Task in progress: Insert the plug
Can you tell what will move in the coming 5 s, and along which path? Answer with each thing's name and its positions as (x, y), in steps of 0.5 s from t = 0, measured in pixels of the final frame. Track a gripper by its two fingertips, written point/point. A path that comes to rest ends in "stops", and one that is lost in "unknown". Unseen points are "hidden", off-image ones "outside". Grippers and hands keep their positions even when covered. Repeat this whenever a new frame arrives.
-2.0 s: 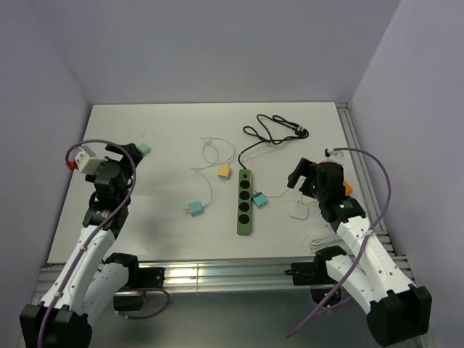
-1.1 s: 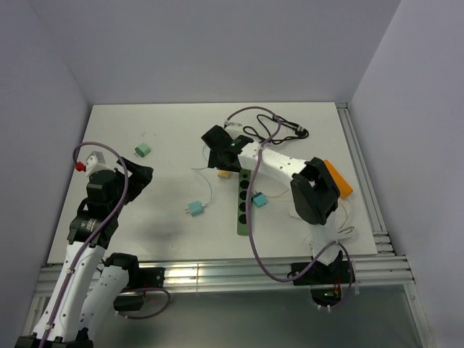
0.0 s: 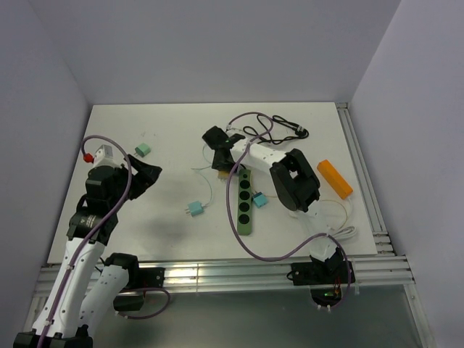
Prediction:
yellow charger plug: (224, 172) (229, 165) (228, 165) (226, 170) (226, 171) (219, 173) (227, 182) (224, 185) (231, 171) hidden hidden
robot's left gripper: (145, 180)/(159, 168) (170, 174)/(182, 168) (199, 173)/(212, 172) (218, 174)/(228, 174) (226, 175)/(230, 175) (216, 180)/(219, 181) (222, 188)/(223, 190) (223, 191)/(223, 193) (199, 177)/(212, 175) (182, 177)/(198, 172) (182, 181)/(198, 176)
robot's right gripper: (221, 169)/(231, 171) (224, 158)/(235, 160) (223, 165)/(232, 170) (221, 160)/(229, 167) (222, 162)/(233, 169) (234, 179)/(244, 176) (227, 192)/(234, 187) (225, 189)/(227, 186) (229, 175)/(233, 174) (246, 170)/(253, 171) (242, 177)/(249, 178)

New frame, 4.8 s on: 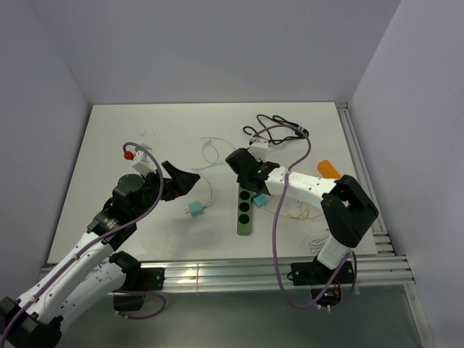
light blue charger plug: (195, 208) (195, 208) (195, 208) (195, 208) (195, 208) (195, 208) (195, 208) (195, 208) (195, 207) (196, 199) (205, 187)
robot's left gripper: (181, 180)/(198, 175) (182, 184)/(199, 179) (183, 183)/(200, 178) (183, 184)/(199, 180) (182, 184)/(198, 180) (176, 195)/(196, 188) (176, 205)/(198, 203) (187, 192)/(209, 201) (186, 200)/(199, 210) (194, 197)/(202, 202) (207, 172)/(217, 172)
robot's right gripper: (245, 175)/(252, 176) (242, 178)/(249, 179) (242, 181)/(249, 182) (240, 183)/(247, 183) (240, 185)/(247, 185) (230, 189)/(248, 189) (220, 216)/(240, 212) (229, 231)/(241, 220) (234, 238)/(244, 224) (237, 221)/(253, 213) (222, 202)/(238, 197)

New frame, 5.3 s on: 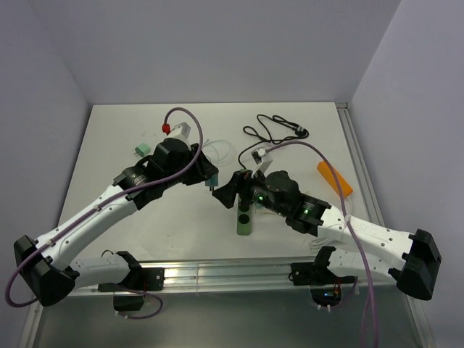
light blue charger plug: (212, 180) hidden (223, 177) (227, 177) (223, 177) (223, 183) (226, 195) (228, 205) (228, 210) (226, 200) (229, 188)
robot's left gripper: (207, 172)/(216, 169) (207, 174)/(216, 170) (189, 176)/(205, 172) (212, 184)/(216, 186) (217, 179)/(219, 181) (219, 179)/(220, 180) (220, 195)/(222, 197) (222, 208)/(223, 210) (224, 209)/(225, 212) (204, 190)/(218, 197) (175, 187)/(194, 186)
robot's right gripper: (214, 191)/(230, 186) (212, 182)/(214, 181) (223, 187)/(227, 187) (226, 179)/(227, 178) (223, 180)/(224, 179) (222, 178)/(222, 178) (233, 181)/(238, 177) (232, 200)/(232, 195) (227, 213)/(226, 208) (219, 189)/(223, 187) (224, 189)/(231, 188)

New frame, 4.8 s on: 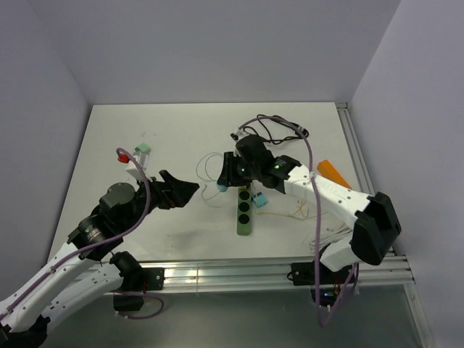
light blue charger plug: (223, 186) (239, 191) hidden hidden hidden hidden hidden hidden hidden hidden hidden
robot's right gripper: (219, 182)/(225, 182) (235, 187)/(242, 187) (239, 188)/(246, 188) stops

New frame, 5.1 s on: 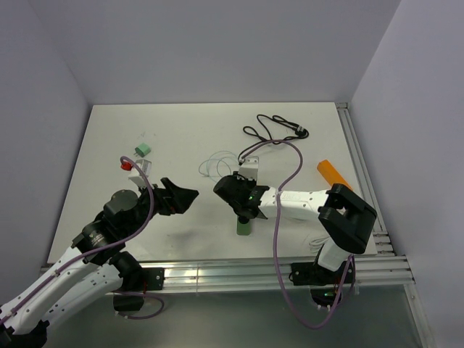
robot's left gripper: (178, 191)/(197, 191) (179, 193)/(198, 193) (179, 193)/(197, 193) (179, 194)/(197, 193) (178, 197)/(195, 194) (178, 198)/(195, 195) (173, 197)/(193, 191) (149, 171)/(169, 155) (135, 154)/(151, 138) (131, 156)/(147, 142) (132, 157)/(146, 145)
robot's right gripper: (240, 187)/(247, 188) (241, 189)/(248, 189) (241, 191)/(248, 192) (241, 192)/(248, 192) (241, 193)/(248, 194) (233, 197)/(250, 197) (219, 219)/(238, 214) (215, 215)/(232, 208) (237, 192)/(255, 189) (247, 193)/(265, 191) (248, 193)/(265, 192)

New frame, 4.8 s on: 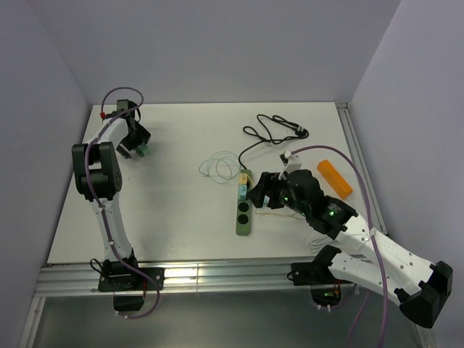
green charger plug: (143, 150) (146, 154) (165, 158) (193, 175) hidden hidden (221, 192) hidden hidden hidden hidden
robot's left gripper: (130, 157)/(145, 144) (135, 154)/(146, 144) (156, 158)/(167, 149) (192, 179)/(203, 174) (195, 183)/(204, 177) (194, 184)/(204, 177) (174, 182)/(191, 171) (166, 186)/(184, 175) (169, 189)/(187, 179) stops
robot's right gripper: (247, 193)/(265, 192) (248, 194)/(265, 192) (236, 198)/(251, 194) (209, 202)/(220, 197) (196, 195)/(212, 190) (197, 186)/(203, 184) (212, 190)/(219, 190) (239, 204)/(245, 205) stops

